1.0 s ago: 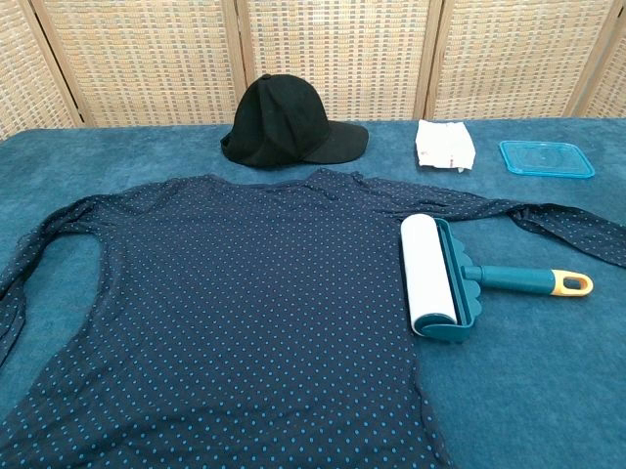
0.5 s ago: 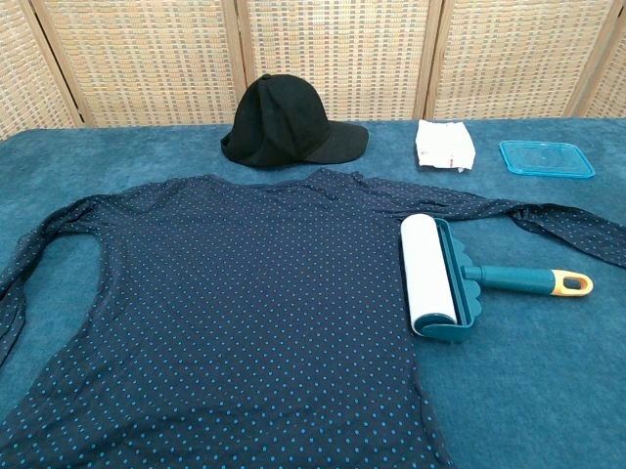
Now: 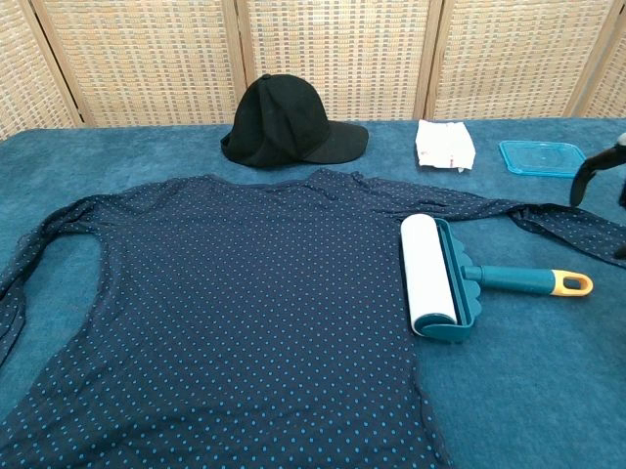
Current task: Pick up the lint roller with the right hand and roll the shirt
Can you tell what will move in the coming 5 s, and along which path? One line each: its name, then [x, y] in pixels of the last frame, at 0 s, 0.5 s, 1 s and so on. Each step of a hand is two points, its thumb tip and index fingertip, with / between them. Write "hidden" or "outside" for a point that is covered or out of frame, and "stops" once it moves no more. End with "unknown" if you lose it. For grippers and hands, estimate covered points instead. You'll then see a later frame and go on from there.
teal lint roller: [466, 278] [466, 278] [466, 278] [463, 273] [441, 246] [379, 193] [291, 228] [269, 274] [359, 234] [341, 239] [280, 270]
right robot hand: [615, 256]/[574, 204] [503, 278]/[487, 254] [503, 292]/[486, 261] [501, 291]/[485, 261] [484, 251]/[470, 227] [432, 172]/[411, 152] [333, 198]/[311, 182] [305, 242]/[284, 225] [390, 209]/[370, 191] [369, 214]/[349, 196] [309, 244]/[288, 226]

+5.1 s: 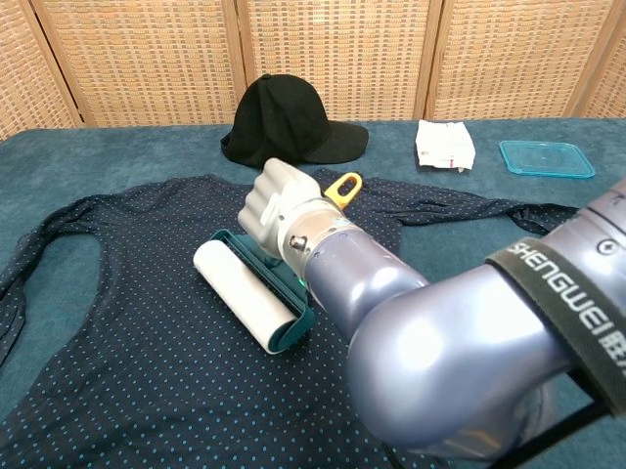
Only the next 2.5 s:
teal lint roller: [267, 277] [359, 234] [363, 235] [307, 262] [367, 243] [407, 236]
right robot hand: [296, 251]/[275, 233] [390, 212]/[369, 193] [396, 215]/[375, 196] [338, 240]/[316, 221] [402, 224]/[380, 205] [477, 194]/[417, 136]

